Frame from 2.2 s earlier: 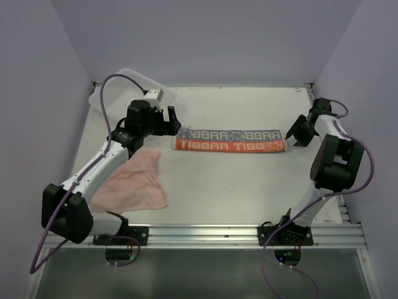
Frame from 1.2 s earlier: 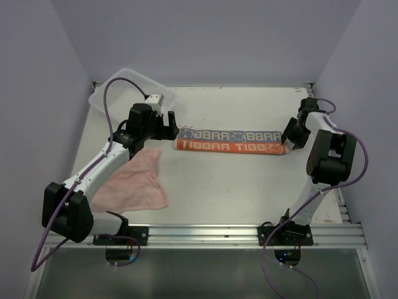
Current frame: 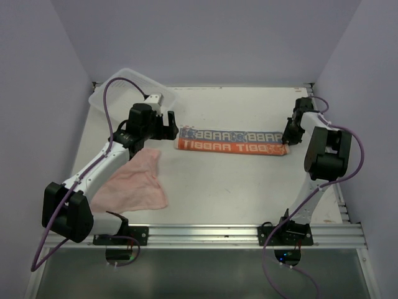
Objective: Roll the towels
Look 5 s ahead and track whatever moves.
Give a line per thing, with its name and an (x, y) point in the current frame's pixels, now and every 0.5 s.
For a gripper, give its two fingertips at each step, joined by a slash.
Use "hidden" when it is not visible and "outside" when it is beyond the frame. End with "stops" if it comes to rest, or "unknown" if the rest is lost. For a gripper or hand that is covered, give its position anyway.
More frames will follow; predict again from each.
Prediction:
rabbit-print towel: (232, 141) (232, 143) (236, 145) (241, 145) (232, 144) (224, 143) (221, 142) (219, 142) stops
robot's right gripper: (284, 144)/(287, 145) (284, 147)/(284, 147) (292, 145)/(292, 145) (293, 131)/(294, 131) (256, 124)/(257, 124) (227, 125)/(227, 125) (218, 122)/(219, 122) (213, 126)/(213, 126) (208, 127)/(209, 127) (204, 125)/(205, 125) (198, 122)/(204, 124)

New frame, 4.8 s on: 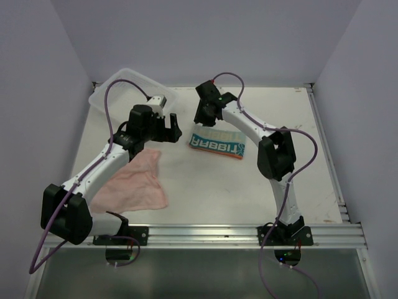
rabbit-print towel: (218, 141) (218, 141) (218, 141) (218, 141) (218, 141) (217, 142) (215, 143) (215, 143) (215, 143) (215, 143) (209, 151)
robot's left gripper: (162, 130)/(181, 133) (163, 131)/(182, 133) (190, 135)/(190, 135) (197, 140)/(197, 140) (194, 140)/(194, 140) (191, 147)/(191, 147) (188, 150)/(188, 150) (190, 137)/(190, 137) (197, 139)/(197, 139) (197, 141)/(197, 141) (190, 152)/(190, 152)
robot's right gripper: (197, 123)/(203, 125) (217, 125)/(219, 126) (239, 145)/(239, 145) (239, 144)/(239, 144) (237, 149)/(237, 149) (236, 150)/(236, 150) (235, 150)/(235, 150) (235, 150)/(235, 150) (235, 150)/(235, 150) (235, 150)/(235, 150) (229, 156)/(229, 156)

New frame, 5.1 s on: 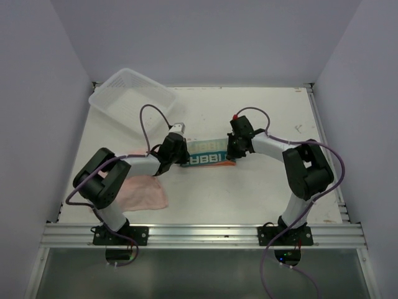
rabbit-print towel: (208, 153) (206, 164) (204, 169) (204, 169) (204, 169) (204, 169) (203, 169) (202, 169) (203, 168) (206, 168) (208, 168)
robot's left gripper: (189, 155)/(189, 155) (179, 159)/(180, 159) (186, 135)/(202, 136) (215, 145)/(231, 149) (228, 154)/(238, 157) (229, 157)/(238, 161) (229, 158)/(238, 162) (226, 157)/(235, 161) (226, 158)/(231, 161) (230, 159)/(231, 159) (233, 157)/(233, 157)
robot's right gripper: (227, 158)/(227, 158) (224, 174)/(226, 174) (227, 163)/(232, 164) (237, 181)/(244, 184) (234, 180)/(239, 183) (231, 178)/(236, 181) (230, 179)/(232, 180) (229, 178)/(230, 180) (229, 179)/(229, 179) (230, 178)/(231, 179) (236, 177)/(236, 177)

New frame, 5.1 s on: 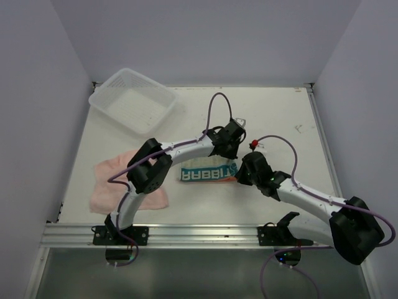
robot's left gripper: (233, 155)/(234, 156) (236, 152)/(237, 153) (237, 152)/(237, 152) (232, 150)/(233, 150) (233, 148)/(233, 148) (233, 148)/(233, 148) (234, 149)/(235, 149) (233, 150)/(234, 150) (231, 153)/(232, 153) (228, 153)/(228, 153) (224, 154)/(225, 154)
robot's right gripper: (236, 176)/(237, 176) (241, 171)/(241, 171) (242, 172)/(244, 172) (239, 171)/(247, 172) (235, 164)/(244, 166) (239, 169)/(240, 169) (240, 171)/(241, 171) (239, 172)/(240, 172) (238, 173)/(239, 173) (236, 174)/(237, 173) (234, 174)/(235, 174)

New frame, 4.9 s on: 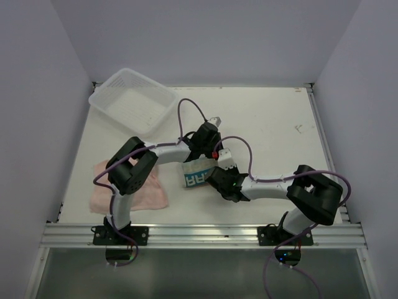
robot's left gripper: (225, 154)/(225, 154) (222, 156)/(222, 156) (219, 154)/(219, 154) (219, 154)/(219, 154) (219, 155)/(219, 155) (218, 154)/(219, 154) (218, 154)/(218, 154) (219, 152)/(221, 152) (216, 149)/(219, 148) (217, 145)/(219, 145) (215, 144)/(217, 144)
robot's right gripper: (234, 174)/(235, 174) (232, 174)/(234, 173) (231, 167)/(237, 167) (231, 161)/(236, 162) (227, 171)/(233, 173) (224, 170)/(230, 171) (226, 170)/(227, 171) (231, 173)/(231, 173) (234, 174)/(234, 174) (233, 174)/(234, 174) (227, 175)/(227, 175)

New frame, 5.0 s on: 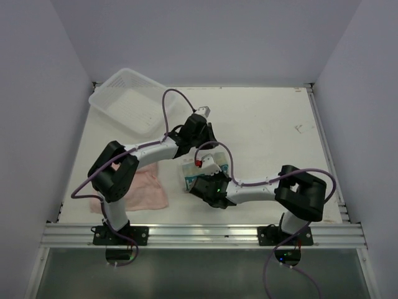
rabbit-print towel: (205, 172) (201, 172) (198, 173) (197, 173) (197, 173) (198, 174) (199, 175) (199, 178) stops
robot's left gripper: (214, 144)/(217, 144) (213, 147)/(216, 147) (214, 150)/(216, 150) (216, 157)/(217, 157) (212, 162)/(214, 162) (211, 163)/(212, 163) stops
robot's right gripper: (226, 175)/(226, 175) (221, 176)/(221, 176) (217, 177)/(217, 177) (217, 177)/(217, 177) (217, 178)/(217, 177) (218, 179)/(219, 178) (220, 182)/(223, 178) (222, 184)/(227, 179) (220, 178)/(229, 175) (228, 175)/(238, 176) (222, 177)/(231, 179)

